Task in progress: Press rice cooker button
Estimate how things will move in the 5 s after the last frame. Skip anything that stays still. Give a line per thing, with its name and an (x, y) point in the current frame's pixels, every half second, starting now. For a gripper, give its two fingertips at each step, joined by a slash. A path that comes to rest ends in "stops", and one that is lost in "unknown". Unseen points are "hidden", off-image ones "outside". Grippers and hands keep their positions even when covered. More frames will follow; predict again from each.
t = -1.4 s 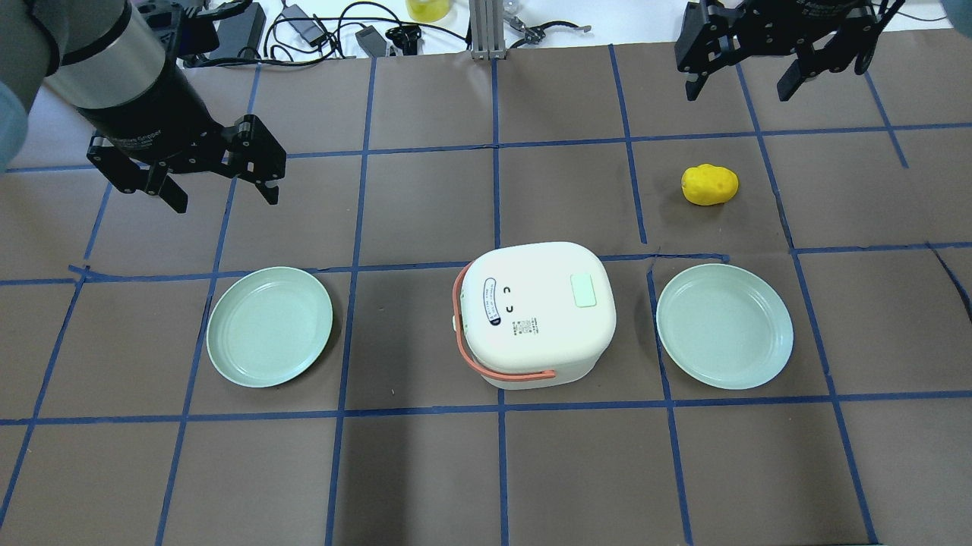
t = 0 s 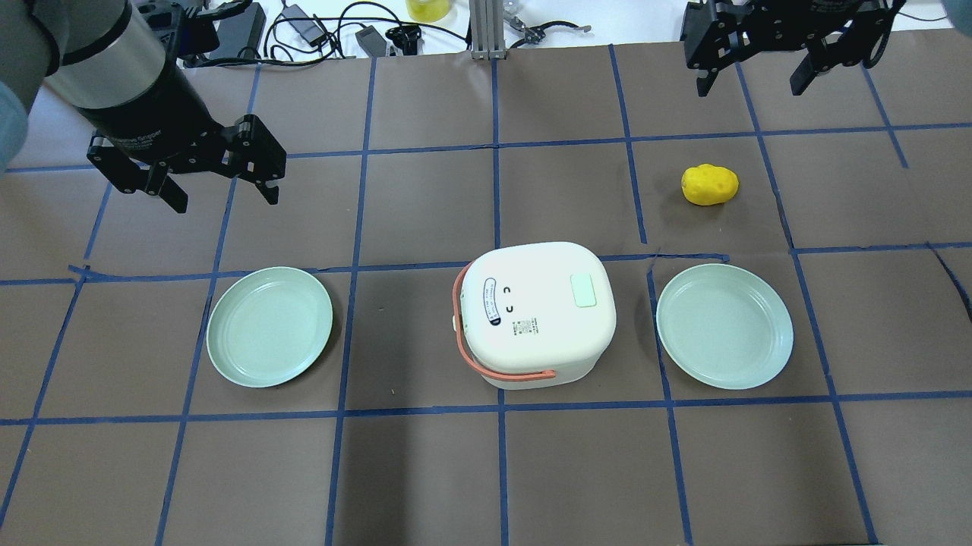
robot's right gripper: (705, 88)/(792, 87) (705, 89)/(788, 89) (680, 143)/(723, 141) (618, 241)/(618, 241) (590, 281)/(590, 281) (589, 288)/(589, 288) (586, 288)/(586, 288) (583, 252)/(600, 248) (622, 157)/(699, 150) (671, 101)/(755, 100) (680, 95)/(765, 94)

